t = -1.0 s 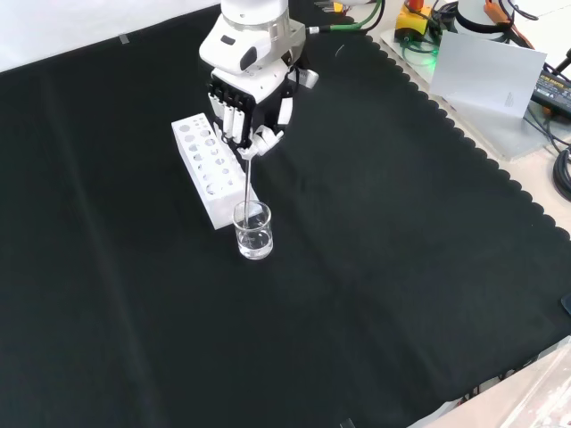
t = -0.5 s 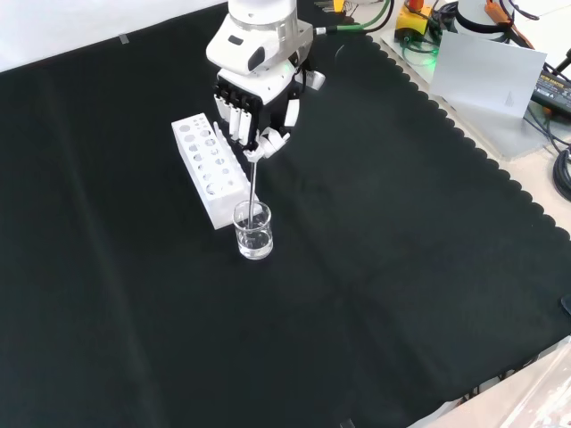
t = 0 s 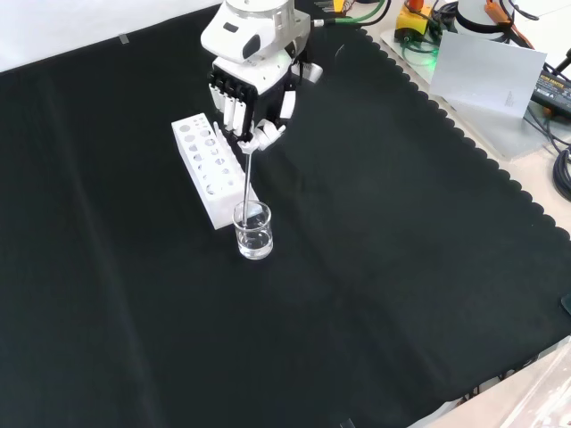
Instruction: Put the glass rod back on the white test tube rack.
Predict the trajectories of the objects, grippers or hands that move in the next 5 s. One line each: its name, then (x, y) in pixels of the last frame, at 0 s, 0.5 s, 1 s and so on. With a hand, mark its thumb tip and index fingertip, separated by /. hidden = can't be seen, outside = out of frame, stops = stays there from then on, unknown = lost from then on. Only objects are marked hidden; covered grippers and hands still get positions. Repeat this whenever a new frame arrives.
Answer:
glass rod: (247, 179) (244, 163) (233, 139) (218, 125) (205, 118) (193, 111) (181, 104) (186, 97) (191, 92) (193, 94) (195, 97)
white five-fingered robot hand: (254, 142)/(246, 147) (252, 128)/(242, 133) (242, 105)/(231, 111) (226, 93)/(215, 98) (212, 85)/(201, 90) (199, 77)/(187, 81) (186, 70)/(174, 73) (192, 62)/(179, 65) (197, 57)/(185, 59) (199, 58)/(188, 61) (201, 61)/(188, 64)

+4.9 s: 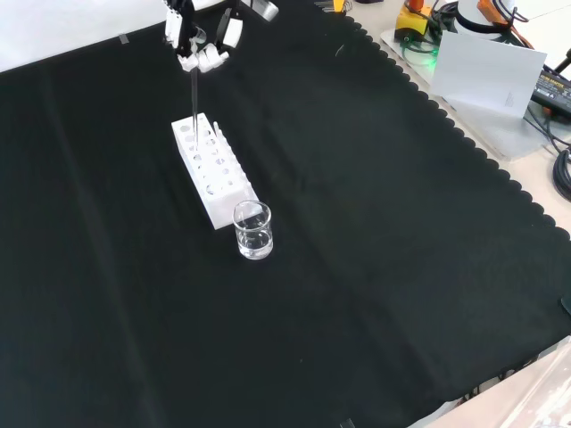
glass rod: (194, 96) (195, 100) (195, 105) (195, 114) (197, 124) (196, 130) (195, 135) (194, 139) (196, 139) (199, 139) (202, 138)
white five-fingered robot hand: (201, 61)/(188, 63) (202, 63)/(189, 67) (200, 68)/(187, 71) (199, 78)/(187, 81) (200, 90)/(188, 94) (199, 98)/(187, 101) (198, 104)/(186, 108) (196, 110)/(185, 114) (198, 107)/(177, 117) (200, 104)/(170, 119) (202, 102)/(162, 122)

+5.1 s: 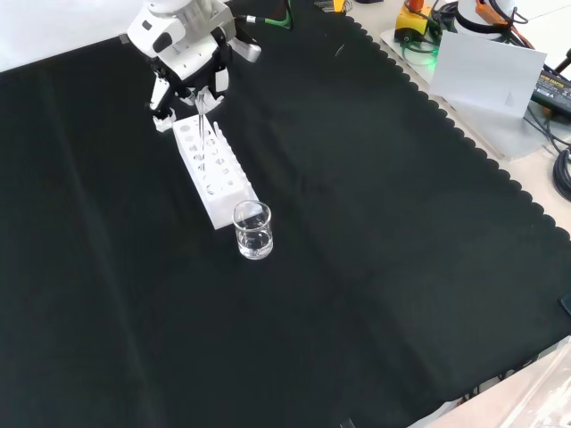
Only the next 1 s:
white five-fingered robot hand: (202, 103)/(163, 125) (201, 98)/(161, 118) (199, 86)/(158, 105)

